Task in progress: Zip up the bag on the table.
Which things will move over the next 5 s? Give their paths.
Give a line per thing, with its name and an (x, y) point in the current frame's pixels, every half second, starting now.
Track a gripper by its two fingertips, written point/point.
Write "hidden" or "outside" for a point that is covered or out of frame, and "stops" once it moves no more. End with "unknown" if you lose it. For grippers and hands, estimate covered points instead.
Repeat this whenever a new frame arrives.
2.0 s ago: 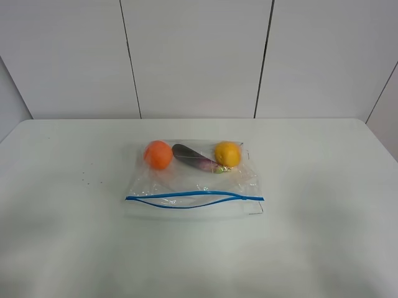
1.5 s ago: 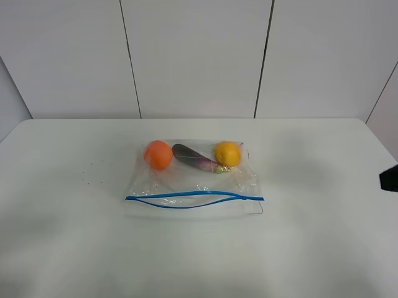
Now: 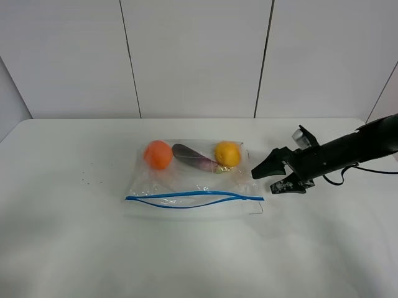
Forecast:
clear zip bag with blue zipper holding produce: (195, 173) (195, 173) (195, 173) (194, 173) (192, 170) (190, 165) (189, 157) (188, 152) stops
right gripper: (252, 176)/(272, 191) (245, 176)/(261, 191) (236, 182)/(251, 194) (237, 186)/(246, 193) (240, 188)/(242, 191) (238, 181)/(239, 185) (238, 168)/(239, 172) (237, 161)/(239, 164) stops

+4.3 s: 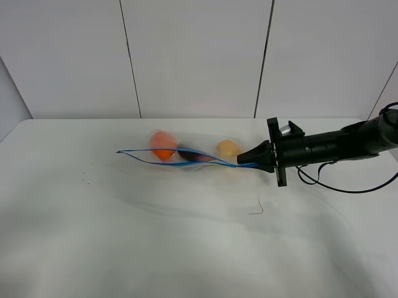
left gripper: outside outside (12, 0)/(34, 14) (123, 37)/(133, 78) (202, 103)/(208, 145) (224, 138)/(229, 175) (230, 149)/(234, 180) (232, 153)/(236, 174) (234, 159)/(236, 172) (235, 164)/(236, 171) (230, 164)/(231, 169)

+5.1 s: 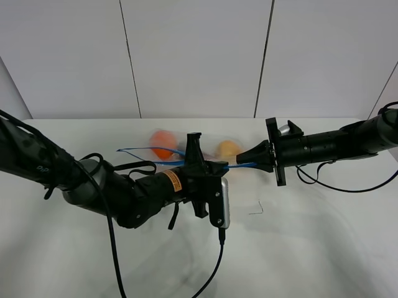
left gripper: (228, 164)/(229, 169) (208, 162)/(209, 167) (188, 169)/(189, 174) (165, 167)/(167, 171) (140, 157)/(141, 161) (129, 152)/(130, 156) (122, 149)/(127, 160) (95, 145)/(109, 163) (79, 163)/(97, 163) (74, 172)/(99, 173) (70, 172)/(99, 172)

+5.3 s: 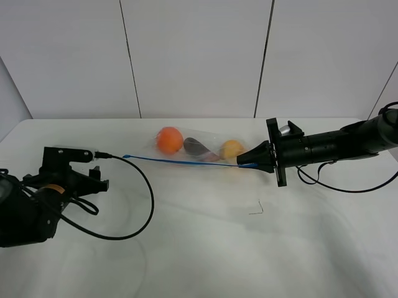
left gripper: (67, 167)/(98, 166) (75, 172)/(107, 170) (71, 177)/(105, 175) (32, 187)/(73, 188) (1, 215)/(49, 216) outside outside outside outside outside outside
right gripper: (237, 160)/(238, 164) (237, 161)/(238, 164) (237, 161)/(238, 165) (237, 161)/(238, 165) (237, 161)/(238, 165) (237, 161)/(238, 165) (237, 161)/(238, 165) (237, 161)/(238, 165) (237, 161)/(238, 165) (237, 161)/(238, 165) (254, 156)/(266, 161)

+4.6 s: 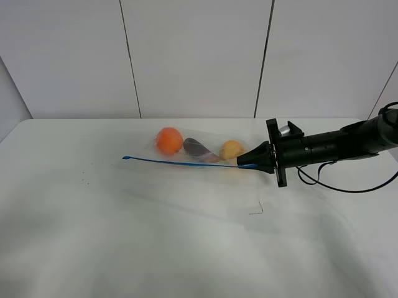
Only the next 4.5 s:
clear zip bag with blue zipper holding produce: (193, 149) (194, 158) (194, 167) (195, 172) stops
right gripper: (237, 161)/(238, 165) (258, 155)/(273, 160) (279, 150)/(307, 155) (314, 151)/(355, 151) (356, 215)/(393, 214) (392, 255)/(397, 259) outside outside outside outside

